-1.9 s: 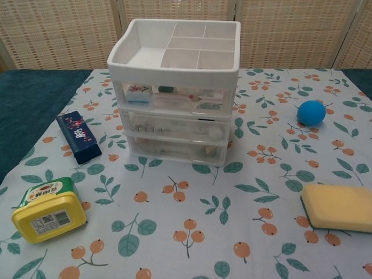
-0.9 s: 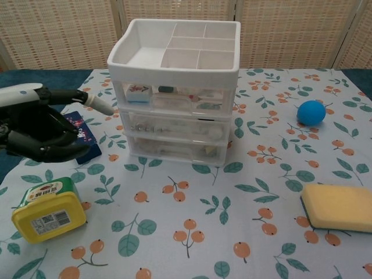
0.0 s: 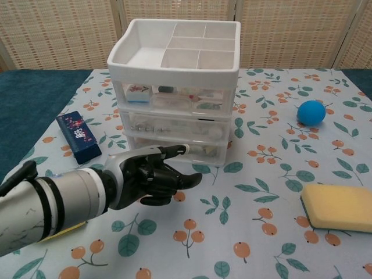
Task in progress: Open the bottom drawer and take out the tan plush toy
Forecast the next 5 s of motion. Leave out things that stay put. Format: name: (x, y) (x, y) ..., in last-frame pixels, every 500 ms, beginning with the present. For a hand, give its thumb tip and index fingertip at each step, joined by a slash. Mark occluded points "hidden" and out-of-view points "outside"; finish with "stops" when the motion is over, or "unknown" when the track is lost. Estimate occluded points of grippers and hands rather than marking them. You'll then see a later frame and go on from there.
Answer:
clear plastic drawer: (177, 142) (177, 142) (177, 142) (177, 142) (177, 142) (177, 142) (179, 142) (181, 143) (182, 146) (182, 150) (181, 153)
tan plush toy: (150, 144) (150, 144) (150, 144) (150, 144) (150, 144) (150, 144) (151, 143) (154, 144) (154, 146) (154, 149) (153, 152)
robot hand: (200, 177)/(203, 151) (200, 178)/(196, 160) (197, 169)/(190, 159) (191, 163)/(183, 157) (188, 162)/(179, 156) (191, 160)/(182, 156) (191, 158)/(182, 154) (193, 158)/(184, 155) (194, 163)/(186, 159) (193, 169)/(188, 164) (188, 175)/(184, 168)

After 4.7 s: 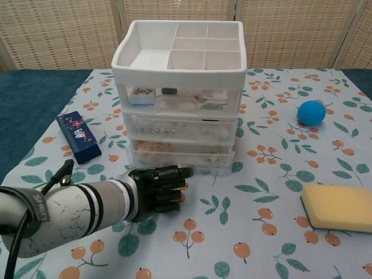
clear plastic drawer: (181, 152) (181, 153) (171, 154) (171, 154) (171, 154) (171, 154) (171, 156) (168, 164) (164, 177) (162, 182) (162, 183)
tan plush toy: (153, 151) (153, 152) (144, 149) (144, 149) (144, 149) (144, 149) (144, 150) (141, 158) (137, 170) (135, 175) (134, 176)
white drawer organizer: (181, 91) (181, 91) (173, 91) stops
robot hand: (192, 171)/(188, 166) (185, 177)/(182, 170) (167, 177)/(160, 163) (147, 179)/(145, 151) (154, 171)/(160, 134) (155, 178)/(165, 143) (151, 183)/(162, 151) (145, 192)/(155, 164) (138, 200)/(151, 173) (138, 189)/(162, 161) (136, 163)/(166, 132)

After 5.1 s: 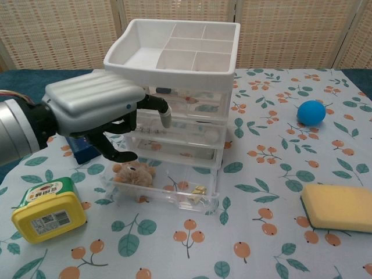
tan plush toy: (134, 176) (134, 176) (134, 176) (138, 176) (141, 176) (140, 176) (147, 175) (144, 175) (143, 175) (141, 176) (138, 173)
robot hand: (135, 156)/(167, 126) (126, 169)/(166, 144) (122, 172)/(163, 152) (131, 177)/(172, 158) (131, 169)/(171, 148) (117, 176)/(160, 158) (135, 181)/(180, 164) (127, 180)/(164, 164) (126, 180)/(158, 168) (125, 180)/(154, 170) (122, 176)/(150, 166)

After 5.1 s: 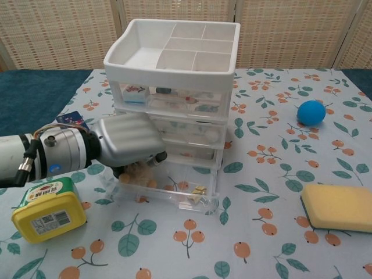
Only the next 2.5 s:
tan plush toy: (137, 172) (109, 155) (74, 153) (64, 170) stops
robot hand: (121, 174)/(149, 164) (93, 156)/(121, 144) (56, 147)/(90, 122) (44, 151)/(88, 106) (1, 70)/(13, 64) outside

